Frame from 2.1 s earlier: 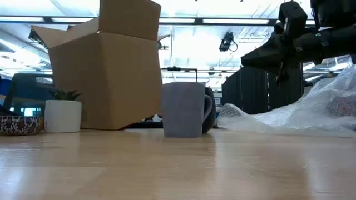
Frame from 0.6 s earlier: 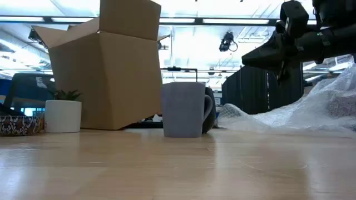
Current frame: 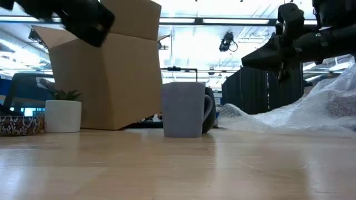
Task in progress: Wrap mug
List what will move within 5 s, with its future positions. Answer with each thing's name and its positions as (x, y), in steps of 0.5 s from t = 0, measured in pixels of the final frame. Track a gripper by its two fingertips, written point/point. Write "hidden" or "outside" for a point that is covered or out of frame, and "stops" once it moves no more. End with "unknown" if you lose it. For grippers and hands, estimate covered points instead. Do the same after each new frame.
bubble wrap sheet: (309, 108) (309, 108) (309, 108) (309, 108) (309, 108) (309, 108) (309, 108) (309, 108) (302, 104) (276, 69) (259, 62)
left gripper: outside (128, 76)/(123, 79) (124, 85)/(120, 88) (120, 94)/(116, 98) (116, 103)/(112, 107) (122, 97)/(118, 103) (127, 91)/(124, 99) (133, 84)/(130, 94) (133, 84)/(130, 94) (134, 84)/(131, 94) (135, 71)/(133, 84)
right gripper: (241, 58)/(243, 65) (243, 67)/(245, 72) (229, 52)/(231, 57) (215, 37)/(218, 41) (201, 22)/(204, 26) (213, 59)/(211, 54) (225, 96)/(218, 83) (236, 133)/(225, 111) (235, 95)/(228, 87) outside outside

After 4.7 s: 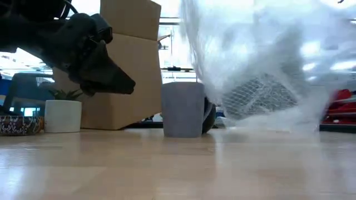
bubble wrap sheet: (270, 58) (253, 63) (237, 68) (224, 72) (234, 66) (245, 61) (249, 60) (252, 59) (256, 60) (260, 63) (263, 65)
left gripper: (135, 83)/(132, 93) (134, 65)/(133, 80) (133, 47)/(133, 67) (132, 29)/(133, 54) (129, 16)/(133, 44) (125, 3)/(133, 33) (123, 1)/(132, 27) (121, 0)/(130, 22) (121, 0)/(131, 20) (126, 5)/(135, 26) (133, 22)/(140, 41)

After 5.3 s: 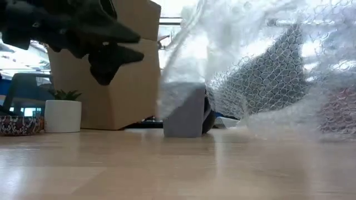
bubble wrap sheet: (266, 67) (266, 65) (261, 65) (255, 66) (246, 69) (234, 73) (222, 76) (209, 77) (195, 76) (176, 83) (142, 114)
left gripper: (140, 38)/(144, 56) (147, 29)/(154, 51) (156, 8)/(162, 35) (167, 8)/(164, 24) outside outside outside outside outside outside (28, 13)/(37, 16)

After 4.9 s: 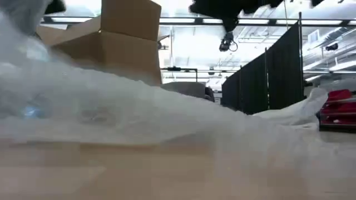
bubble wrap sheet: (145, 114) (133, 117) (126, 121) (120, 125) (120, 127) (120, 126) (120, 125) (150, 102) (171, 93) (166, 99) (144, 105)
left gripper: (28, 11)/(36, 14) (31, 22)/(39, 23) (57, 23)/(65, 25) (80, 22)/(87, 25) (88, 14)/(94, 17) (90, 8)/(96, 8) (73, 3)/(79, 4) outside (61, 14)/(70, 17) (47, 27)/(55, 28) (38, 52)/(46, 50)
right gripper: (189, 8)/(194, 2) (160, 29)/(165, 16) (168, 48)/(170, 38) (174, 65)/(174, 58) (168, 83)/(171, 77) (149, 131)/(171, 130) (180, 138)/(189, 136) (208, 115)/(212, 112) (204, 111)/(209, 109) (187, 125)/(193, 124) (182, 126)/(189, 125)

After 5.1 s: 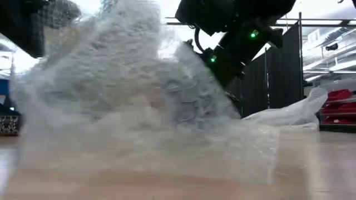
bubble wrap sheet: (139, 106) (159, 86) (139, 81) (130, 87) (121, 97) (124, 108) (131, 116) (146, 126) (162, 133) (167, 139) (162, 142)
gray mug: (185, 109) (185, 109) (188, 109) (188, 109) (188, 109) (188, 109) (188, 109) (188, 109) (188, 109) (190, 109) (169, 79)
left gripper: (37, 57)/(44, 54) (76, 30)/(81, 26) (6, 36)/(14, 36) (1, 43)/(2, 43) outside outside outside outside outside outside outside
right gripper: (181, 127)/(188, 125) (188, 128)/(195, 127) (203, 127)/(209, 125) (217, 121)/(223, 119) (208, 112)/(214, 110) (198, 97)/(204, 96) (185, 80)/(190, 80) (177, 87)/(182, 88) (184, 98)/(187, 96) (182, 101)/(186, 100) (164, 63)/(169, 62)

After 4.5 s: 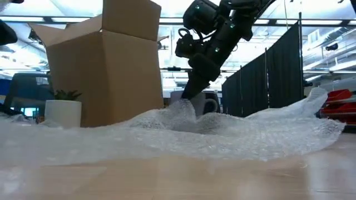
bubble wrap sheet: (167, 139) (162, 142) (158, 146) (154, 150) (149, 153) (147, 155) (147, 157) (121, 138) (117, 137) (108, 123) (109, 112)
gray mug: (190, 109) (169, 79) (148, 50) (108, 27) (86, 26) (91, 52) (90, 82) (88, 88) stops
right gripper: (182, 101)/(186, 100) (164, 63)/(169, 62) (146, 25)/(153, 24) (106, 4)/(115, 3) (78, 0)/(89, 0) (83, 9)/(95, 9) (83, 46)/(97, 44) (82, 50)/(97, 48) (72, 12)/(79, 29) outside outside

